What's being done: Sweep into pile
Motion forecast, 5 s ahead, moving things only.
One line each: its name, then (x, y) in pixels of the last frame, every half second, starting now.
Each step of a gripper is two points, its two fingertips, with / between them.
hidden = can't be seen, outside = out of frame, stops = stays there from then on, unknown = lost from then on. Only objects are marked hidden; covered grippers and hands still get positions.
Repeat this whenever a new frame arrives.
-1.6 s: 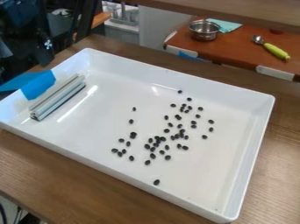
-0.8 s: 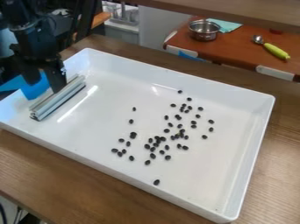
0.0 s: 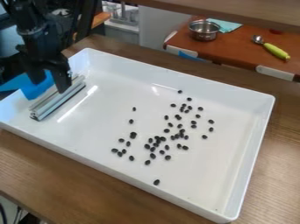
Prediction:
silver metal bar: (58, 97) (58, 98) (59, 98) (67, 104) (88, 114) (109, 125) (128, 135) (150, 147) (163, 150) (133, 112) (124, 91)
black beans: (164, 134) (164, 134) (164, 134) (164, 134) (164, 134) (164, 134) (167, 135) (171, 138) (172, 141) stops
black robot gripper: (38, 83)/(64, 92) (41, 90)/(61, 98) (44, 97)/(58, 103) (53, 103)/(67, 110) (75, 113)/(89, 120) (95, 124)/(110, 132) (114, 136)/(128, 144) (135, 148)/(150, 157) (148, 151)/(165, 159) (118, 112)/(132, 120) (111, 90)/(124, 98)

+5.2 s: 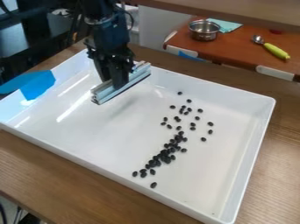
silver metal bar: (121, 83) (131, 92) (142, 100) (154, 105) (164, 110) (168, 125) (169, 135) (166, 140) (163, 144) (157, 117) (159, 102)
black beans: (172, 141) (172, 141) (173, 141) (173, 142) (174, 143) (176, 145) (177, 150) (176, 161) (176, 172) (176, 176) (176, 176)
white plastic tray: (138, 129) (138, 129) (138, 129) (138, 129) (138, 129) (138, 129) (138, 130) (138, 132) (137, 135) stops
black robot gripper: (108, 82)/(120, 88) (119, 91)/(131, 97) (130, 98)/(143, 104) (142, 103)/(154, 110) (150, 108)/(162, 116) (154, 122)/(165, 131) (154, 132)/(165, 141) (150, 135)/(160, 145) (147, 138)/(156, 149) (141, 113)/(150, 123) (145, 99)/(154, 107)

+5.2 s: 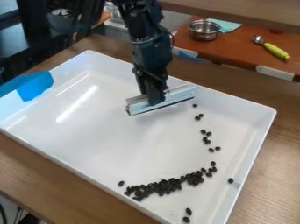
silver metal bar: (161, 100) (164, 102) (168, 110) (172, 117) (174, 129) (178, 146) (178, 139) (169, 118) (178, 124) (184, 140) (190, 155)
black beans: (176, 176) (178, 174) (178, 174) (178, 174) (179, 175) (179, 176) (180, 176) (180, 176) (180, 176) (180, 178) (181, 181)
black robot gripper: (147, 96)/(157, 104) (149, 98)/(159, 107) (153, 106)/(163, 115) (157, 114)/(167, 123) (158, 124)/(167, 134) (162, 141)/(169, 151) (161, 134)/(168, 144) (154, 114)/(162, 123) (162, 120)/(172, 130) (167, 135)/(176, 146) (173, 150)/(181, 162)

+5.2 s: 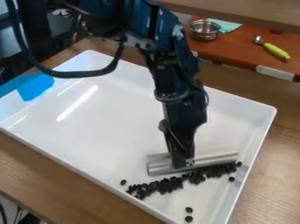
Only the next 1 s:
silver metal bar: (192, 161) (179, 154) (140, 124)
black beans: (181, 181) (181, 187) (181, 189)
black robot gripper: (175, 156)/(183, 168) (162, 148)/(170, 159) (126, 119)/(134, 129)

